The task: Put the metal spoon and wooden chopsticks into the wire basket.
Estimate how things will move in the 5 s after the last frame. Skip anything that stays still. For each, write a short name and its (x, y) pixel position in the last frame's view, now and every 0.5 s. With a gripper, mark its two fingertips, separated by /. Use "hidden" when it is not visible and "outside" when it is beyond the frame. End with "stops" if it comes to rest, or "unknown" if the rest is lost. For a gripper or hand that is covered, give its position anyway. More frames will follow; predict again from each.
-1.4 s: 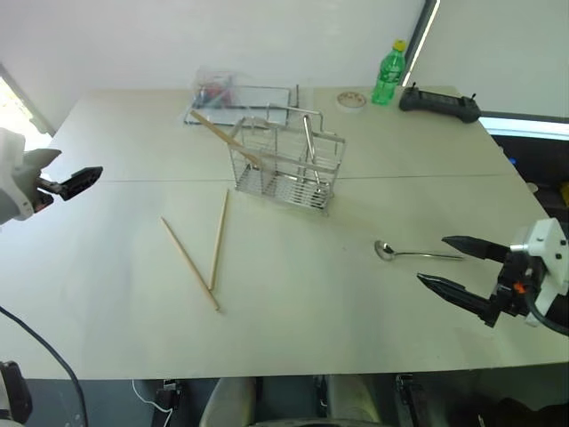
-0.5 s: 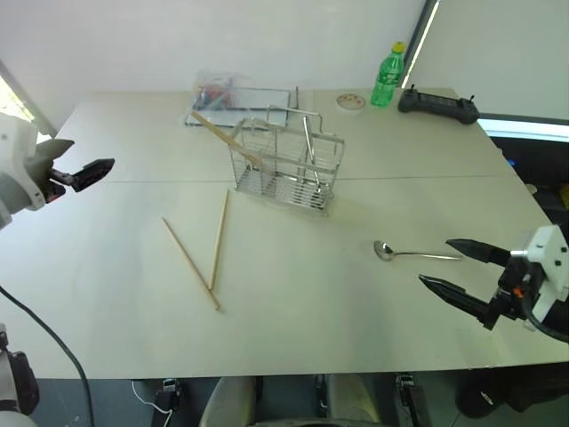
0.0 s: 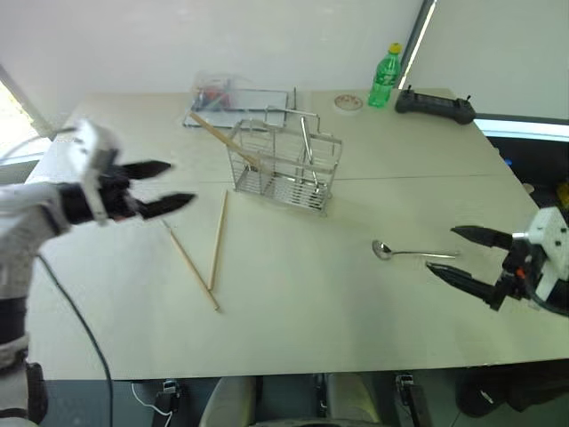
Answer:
metal spoon: (417, 254) (414, 252) (412, 251) (410, 249) (408, 243) (402, 246) (354, 93) (298, 107) (298, 161) stops
left gripper: (172, 165)/(196, 196) (209, 188)/(226, 224) (246, 210)/(257, 251) (260, 217)/(268, 260) (259, 213)/(267, 258) (254, 204)/(264, 246) (245, 172)/(260, 211) (245, 162)/(261, 200) (241, 158)/(260, 196) (239, 149)/(257, 187) (184, 145)/(211, 179)
right gripper: (450, 229)/(426, 263) (430, 232)/(415, 266) (411, 236)/(404, 268) (403, 236)/(400, 262) (402, 242)/(400, 246) (397, 245)/(396, 249) (352, 99)/(349, 104) (300, 107)/(294, 110) (321, 100)/(286, 115) (394, 34)/(358, 64) (368, 175)/(360, 229)

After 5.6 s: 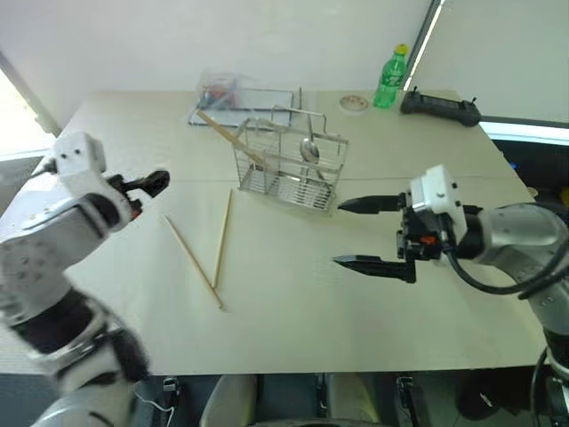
wooden chopstick: (194, 262) (192, 263) (195, 262) (188, 266) (165, 226) (131, 127) (212, 41) (253, 73) (251, 117) (239, 129) (243, 126)
left gripper: (118, 169)/(168, 173) (123, 196)/(170, 199) (142, 213)/(178, 213) (170, 225)/(176, 224) (137, 183)/(144, 182) (95, 82)/(102, 80) (192, 1)/(200, 1) (242, 6)/(256, 6) (218, 1)/(264, 1) outside (82, 138)/(136, 149)
right gripper: (338, 206)/(333, 259) (336, 203)/(326, 253) (339, 199)/(323, 248) (342, 204)/(325, 251) (343, 205)/(327, 252) (346, 206)/(328, 251) (353, 207)/(331, 250) (357, 207)/(331, 248) (359, 204)/(333, 244) (368, 207)/(342, 244) (361, 206)/(337, 244)

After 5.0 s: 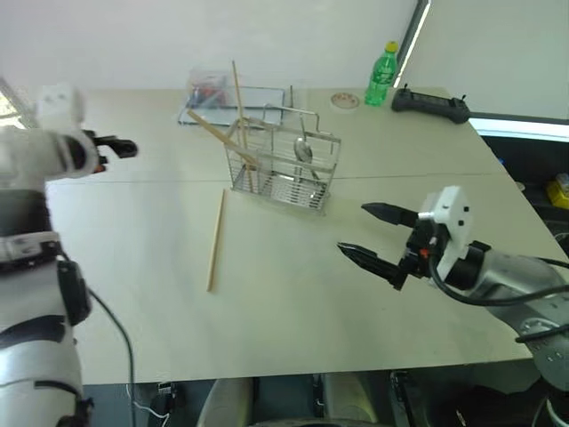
metal spoon: (309, 161) (309, 161) (310, 161) (310, 161) (310, 161) (310, 161) (315, 162) (320, 163) (317, 163) (314, 162) (310, 162)
wooden chopstick: (216, 240) (216, 240) (216, 240) (217, 240) (218, 239) (225, 238) (192, 133) (153, 4) (213, 46) (236, 98) (259, 149)
left gripper: (82, 138)/(136, 149) (135, 165)/(195, 190) (178, 169)/(225, 184) (196, 185)/(236, 200) (206, 203)/(238, 212) (225, 211)/(231, 212) outside outside outside outside (216, 11)/(261, 9)
right gripper: (361, 206)/(337, 244) (354, 206)/(329, 242) (356, 208)/(329, 241) (356, 206)/(329, 238) (354, 207)/(328, 240) (357, 209)/(331, 242) (357, 210)/(332, 243) (358, 212)/(333, 245) (367, 204)/(339, 236) (377, 196)/(347, 225) (388, 188)/(354, 215)

